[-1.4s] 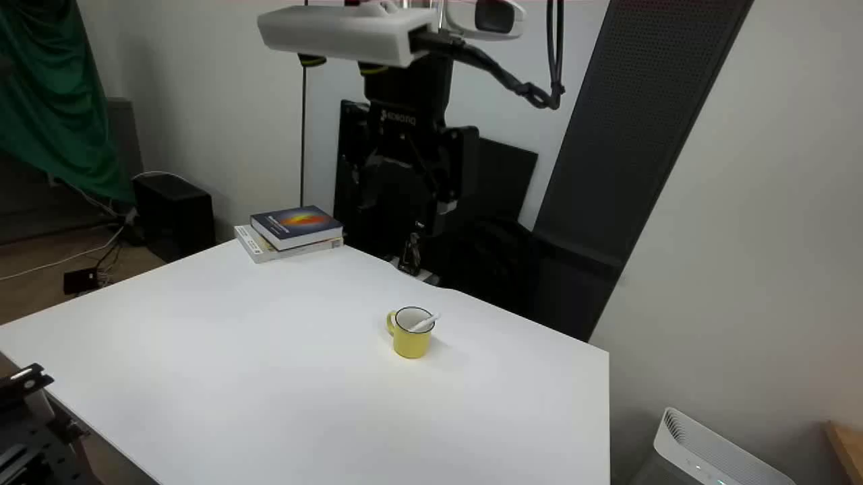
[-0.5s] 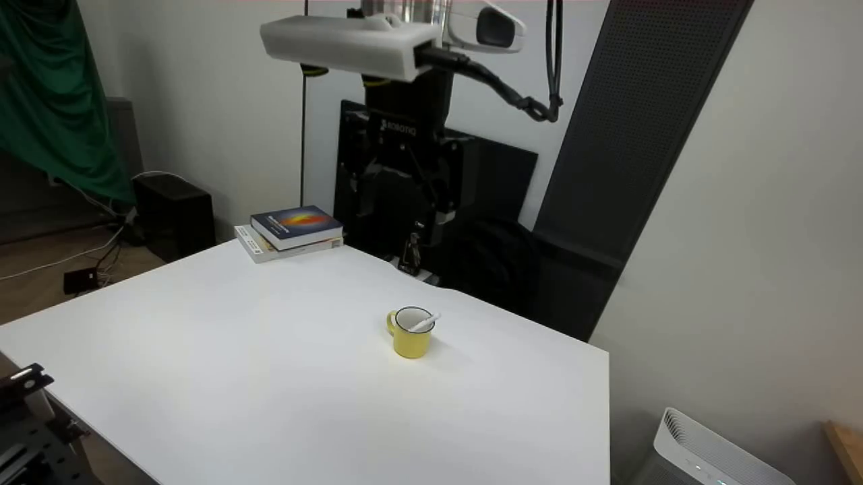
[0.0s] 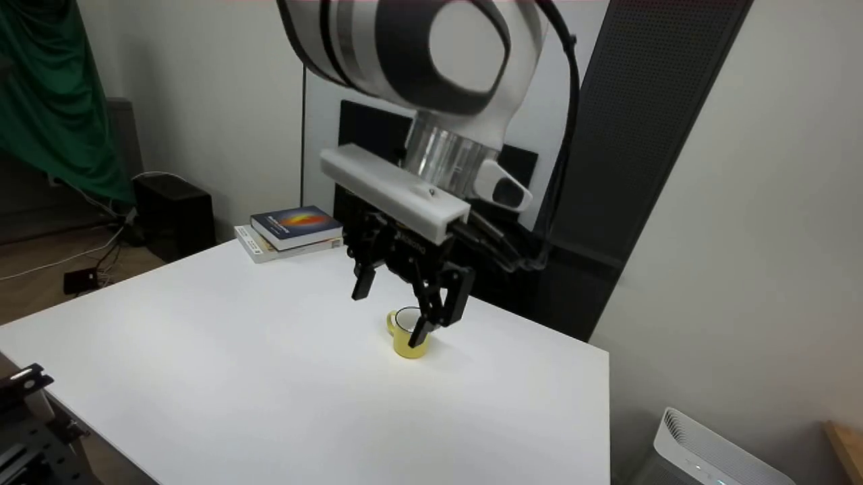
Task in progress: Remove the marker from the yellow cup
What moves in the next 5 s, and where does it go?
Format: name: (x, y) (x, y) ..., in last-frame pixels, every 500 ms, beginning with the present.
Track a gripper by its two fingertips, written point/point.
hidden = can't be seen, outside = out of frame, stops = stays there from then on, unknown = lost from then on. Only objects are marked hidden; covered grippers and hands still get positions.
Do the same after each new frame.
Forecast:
gripper: (416, 338)/(364, 297) (436, 365)/(397, 324) (451, 359)/(416, 325) (463, 342)/(431, 314) (452, 332)/(423, 306) (448, 332)/(421, 307) (454, 330)/(427, 304) stops

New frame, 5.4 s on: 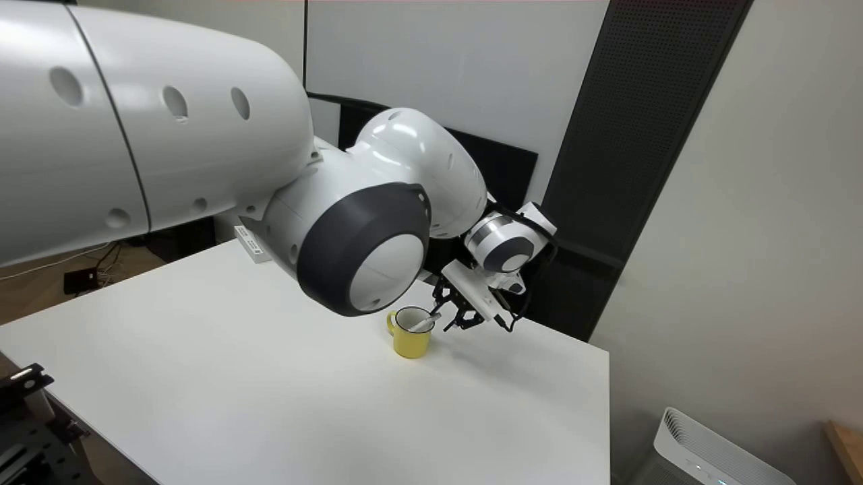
white marker with blue cap: (418, 327) (419, 327) (417, 317) (430, 293) (438, 256) (407, 223) (369, 237) (334, 273) (299, 310) (293, 339) (297, 366)
gripper: (446, 330)/(434, 315) (439, 322)/(434, 317) (431, 311)/(427, 305) (444, 283)/(439, 279) (459, 242)/(452, 238) (425, 202)/(419, 199) (367, 207)/(361, 202) (328, 255)/(322, 249) (311, 302)/(305, 296) (298, 334)/(292, 328) (308, 358)/(302, 353)

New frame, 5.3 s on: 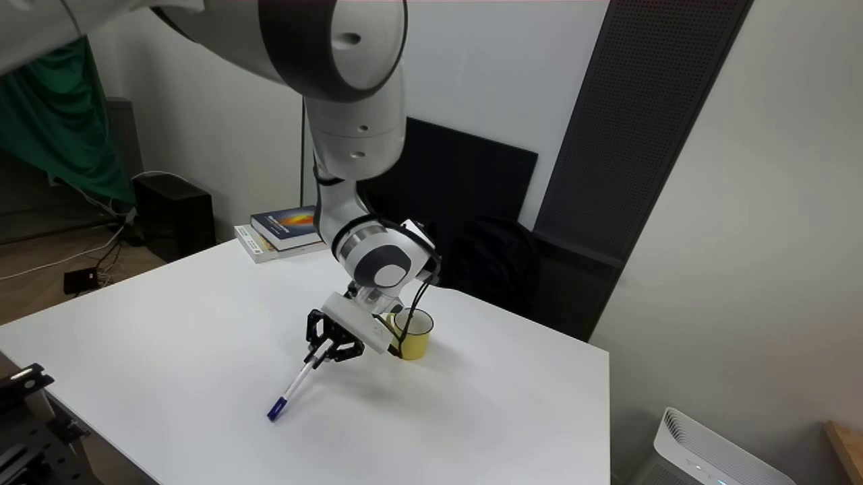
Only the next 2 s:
white marker with blue cap: (299, 380) (321, 391) (316, 403) stops
gripper: (315, 365)/(308, 360) (336, 376)/(329, 372) (350, 383)/(330, 374) (373, 373)/(335, 360) (410, 311)/(372, 302)

